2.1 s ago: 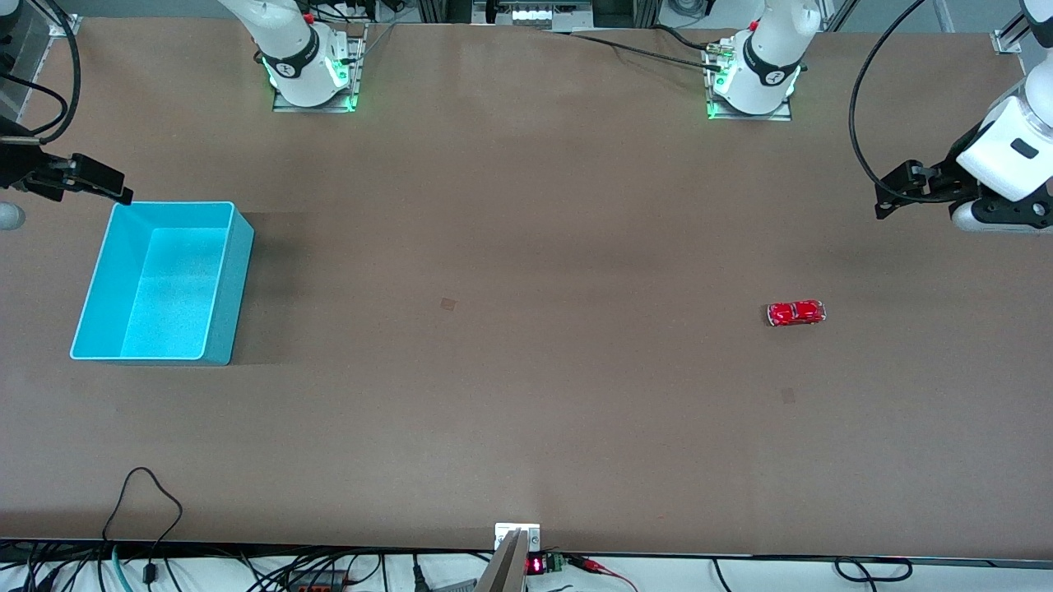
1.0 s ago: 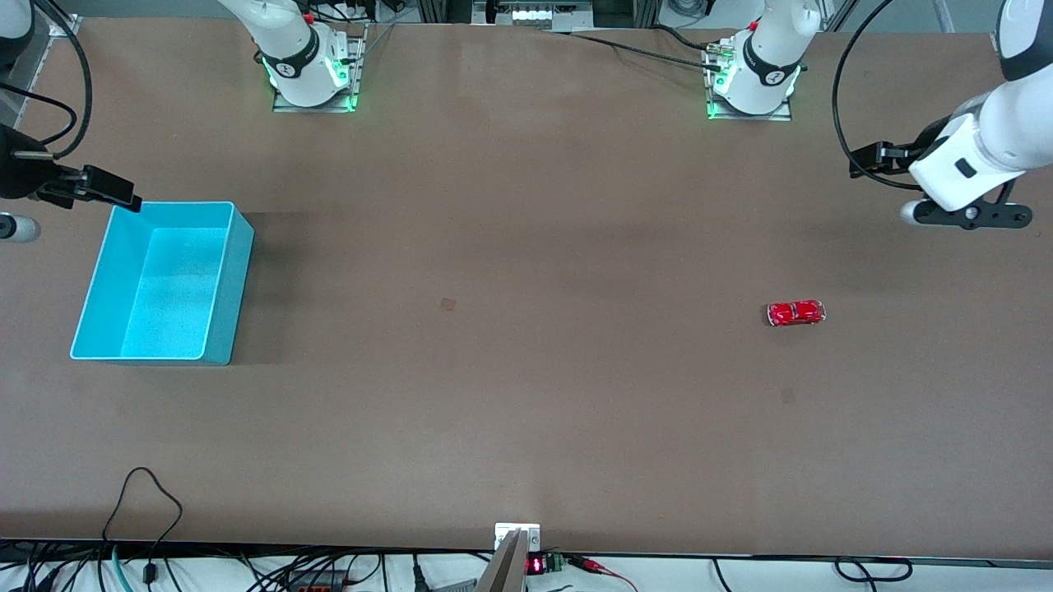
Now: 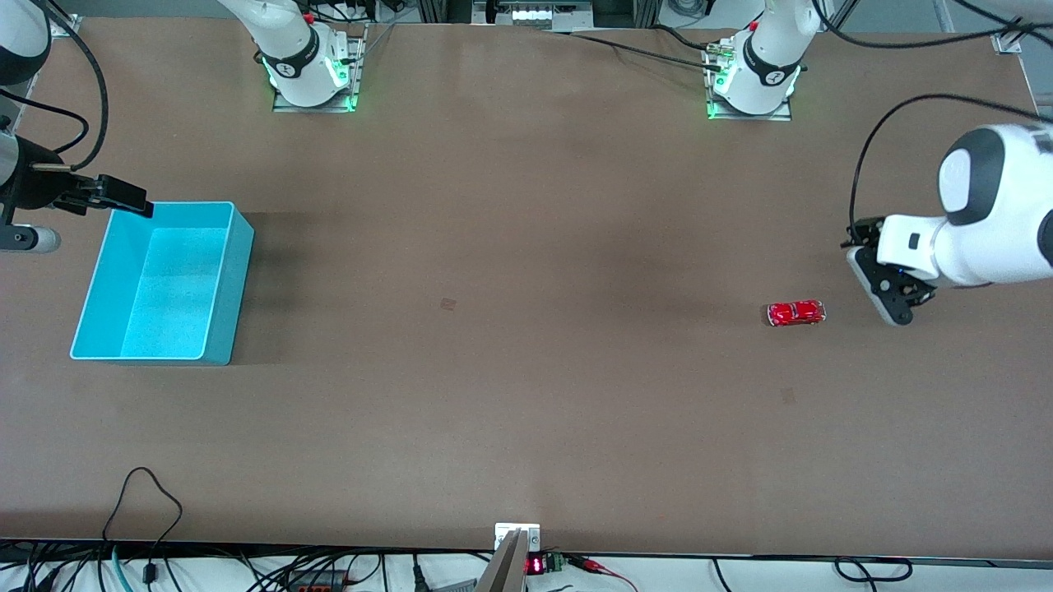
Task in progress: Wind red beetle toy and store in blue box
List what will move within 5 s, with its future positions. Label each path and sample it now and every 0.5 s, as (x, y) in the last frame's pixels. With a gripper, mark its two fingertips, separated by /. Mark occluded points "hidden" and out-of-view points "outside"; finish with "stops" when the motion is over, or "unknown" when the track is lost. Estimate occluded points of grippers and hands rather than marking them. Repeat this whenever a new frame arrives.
red beetle toy car: (795, 312) (795, 312) (795, 312) (795, 312) (795, 312) (795, 312) (799, 312) (830, 312) (856, 312) (871, 311) (844, 310)
robot's left gripper: (846, 244)/(874, 287) (826, 282)/(845, 325) (805, 290)/(819, 331) (797, 295)/(804, 323) (792, 301)/(797, 320) (792, 301)/(795, 320) (793, 302)/(796, 320) (830, 301)/(834, 320) (868, 299)/(873, 317) (874, 300)/(878, 318) (889, 298)/(896, 341)
robot's right gripper: (92, 209)/(150, 211) (101, 209)/(158, 210) (114, 207)/(170, 207) (115, 199)/(171, 200) stops

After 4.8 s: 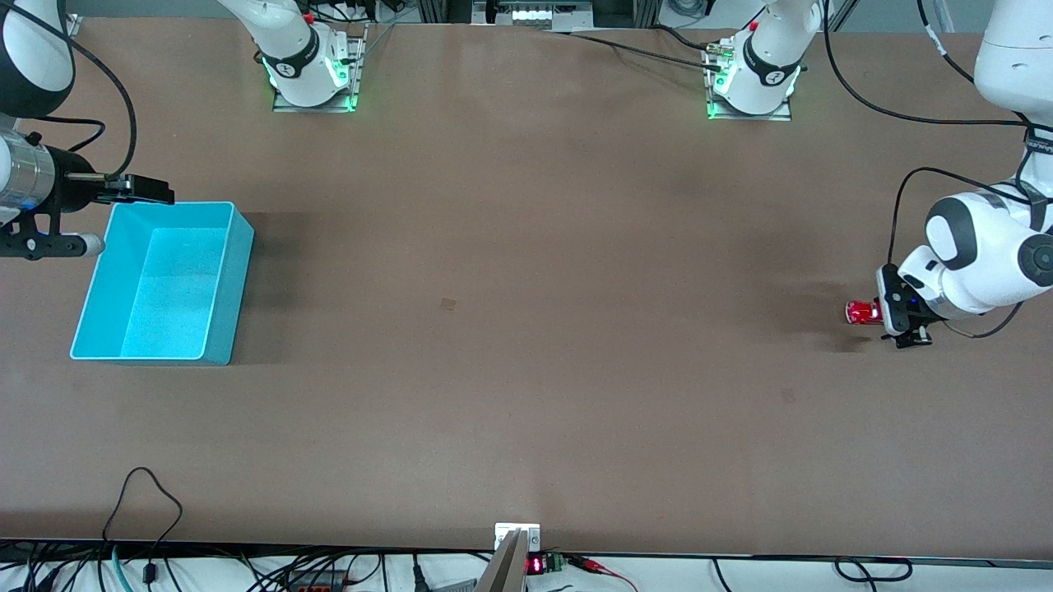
red beetle toy car: (874, 311) (791, 309) (597, 304) (385, 296) (279, 289) stops
robot's left gripper: (880, 302)/(886, 336) (903, 288)/(910, 334) (920, 276)/(937, 325) (949, 258)/(987, 305) (968, 237)/(1024, 281) (967, 233)/(1041, 258) (898, 226)/(967, 225) (892, 227)/(959, 227) (872, 212)/(940, 213) stops
robot's right gripper: (115, 198)/(171, 197) (115, 198)/(171, 197) (115, 198)/(171, 197) (115, 198)/(171, 198) (116, 198)/(172, 198) (119, 200)/(175, 199) (132, 212)/(186, 211) (169, 241)/(219, 227) (210, 270)/(243, 235) (242, 292)/(256, 251) (261, 305)/(266, 264)

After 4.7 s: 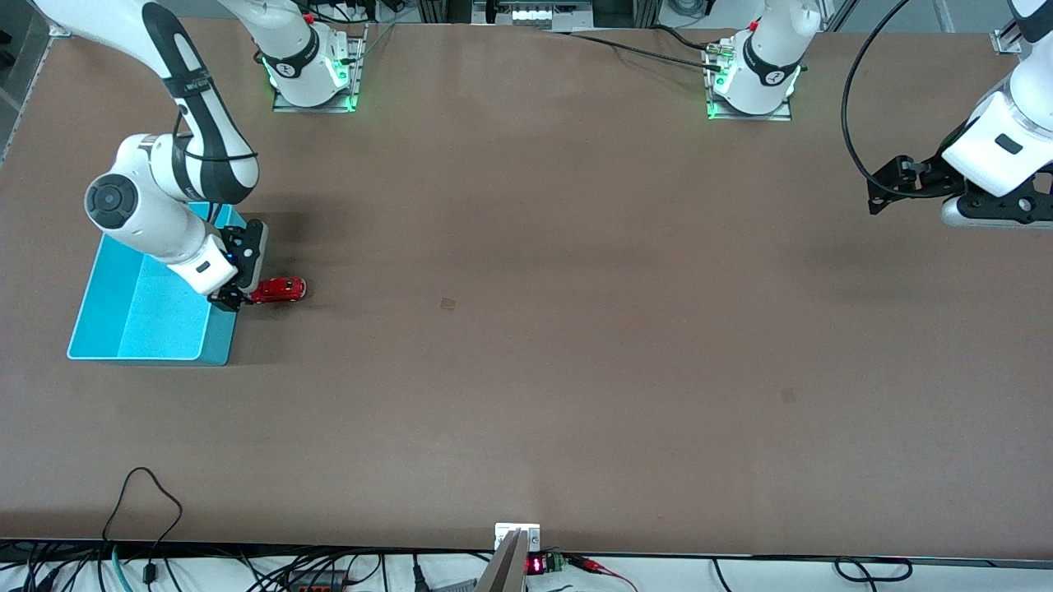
red beetle toy car: (276, 289) (276, 289) (276, 289) (277, 294) (276, 297) (212, 280) (161, 265) (166, 258) (171, 251) stops
robot's right gripper: (251, 300)/(259, 258) (264, 307)/(269, 267) (273, 311)/(278, 272) (280, 303)/(282, 285) (274, 303)/(280, 285) (219, 286)/(236, 269) (150, 260)/(171, 251) (155, 252)/(175, 249) (167, 251)/(186, 249) stops

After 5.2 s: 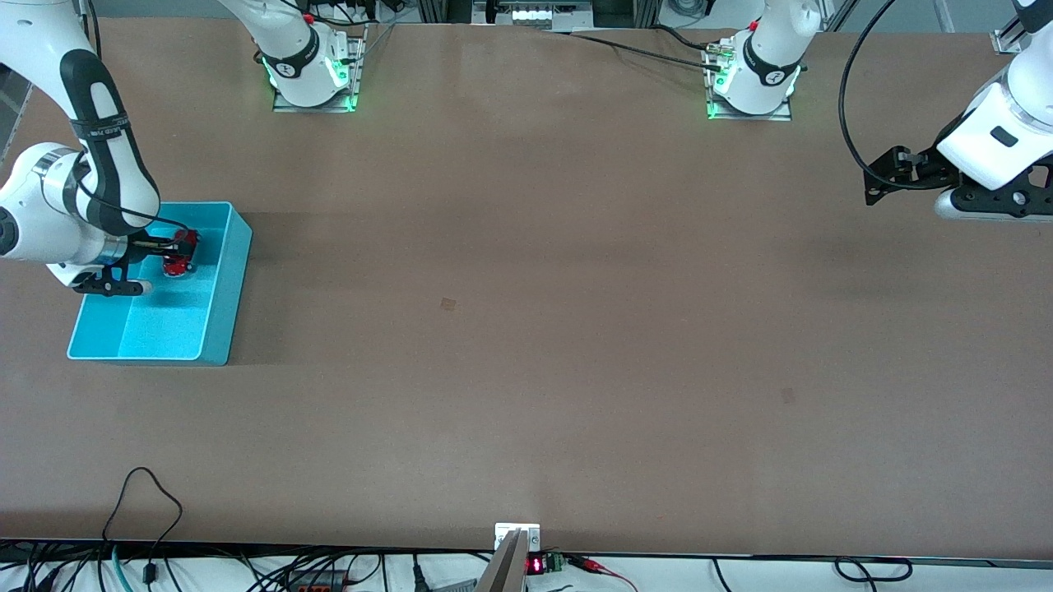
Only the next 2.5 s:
robot's right gripper: (173, 249)/(195, 250) (147, 255)/(188, 257) (87, 241)/(135, 241) (47, 219)/(104, 213) (57, 212)/(115, 210) (68, 194)/(127, 191)

